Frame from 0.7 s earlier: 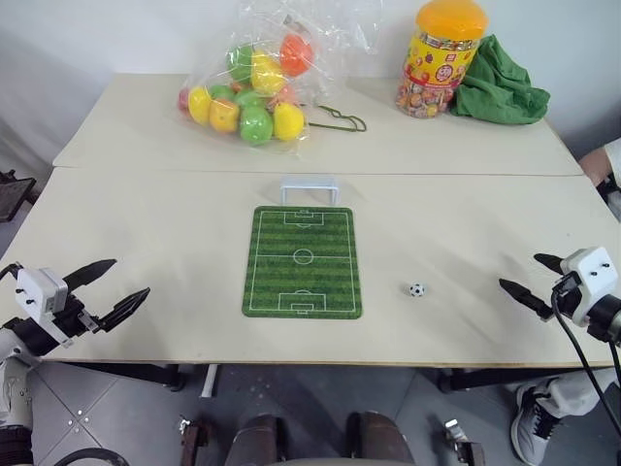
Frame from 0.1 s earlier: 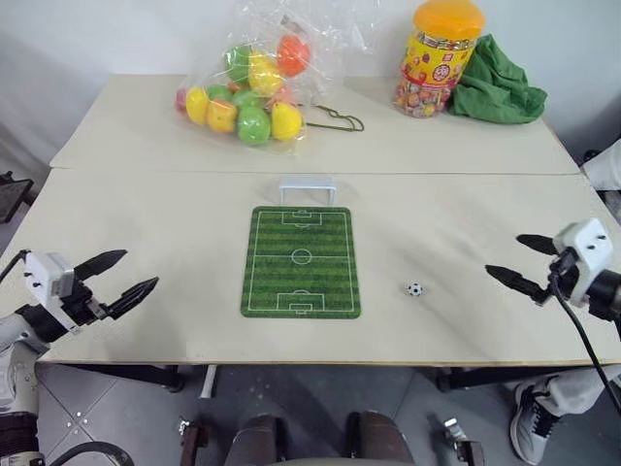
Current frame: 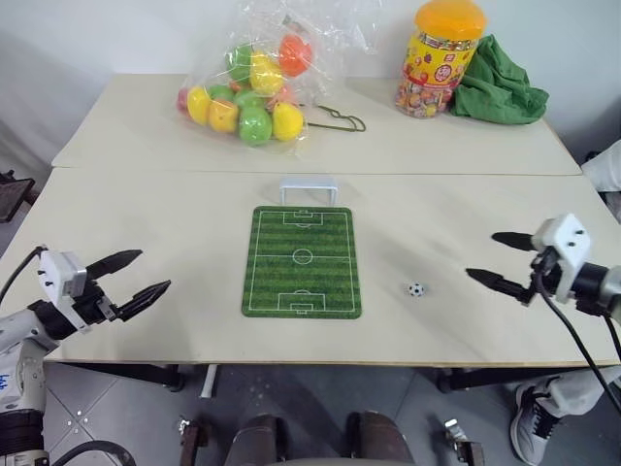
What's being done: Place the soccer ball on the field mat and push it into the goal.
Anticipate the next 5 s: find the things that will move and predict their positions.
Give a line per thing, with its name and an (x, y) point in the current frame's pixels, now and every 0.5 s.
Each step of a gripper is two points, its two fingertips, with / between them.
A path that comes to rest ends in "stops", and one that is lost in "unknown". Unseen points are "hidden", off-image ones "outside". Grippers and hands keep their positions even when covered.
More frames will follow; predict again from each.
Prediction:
small black and white soccer ball: (416, 290) (416, 290) (415, 289) (363, 295) (310, 300) (294, 297) (294, 296) (293, 296) (293, 296) (298, 244) (304, 196)
left gripper: (142, 251)/(171, 282) (159, 254)/(186, 284) (173, 257)/(199, 287) (178, 268)/(201, 303) (184, 278)/(203, 318) (183, 278)/(203, 317) (182, 273)/(203, 311) (182, 268)/(204, 307) (185, 273)/(205, 313) (180, 263)/(201, 301) (172, 253)/(195, 290)
right gripper: (491, 236)/(466, 270) (445, 261)/(432, 287) (407, 282)/(406, 297) (354, 288)/(355, 303) (302, 293)/(304, 309) (285, 291)/(288, 306) (280, 287)/(284, 308) (277, 289)/(282, 312) (287, 313)/(289, 317) (312, 228)/(313, 233) (351, 185)/(351, 190)

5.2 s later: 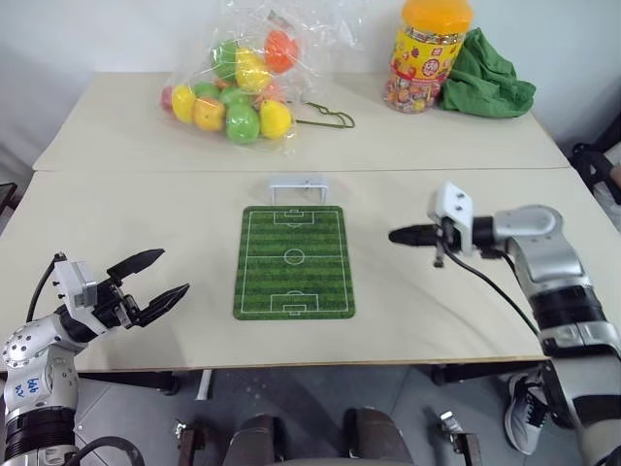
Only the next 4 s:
small black and white soccer ball: (309, 183) (314, 183) (320, 185) stops
left gripper: (164, 250)/(189, 284) (140, 253)/(168, 284) (118, 250)/(151, 275) (67, 236)/(117, 241) (28, 261)/(84, 250) (15, 275)/(75, 256) (23, 269)/(82, 252) (42, 261)/(100, 244) (56, 250)/(114, 236)
right gripper: (389, 234)/(389, 238) (422, 236)/(415, 265) (439, 235)/(423, 266) (475, 213)/(435, 217) (490, 219)/(446, 217) (498, 223)/(453, 219) (496, 223)/(450, 219) (497, 224)/(451, 220) (500, 227)/(454, 222)

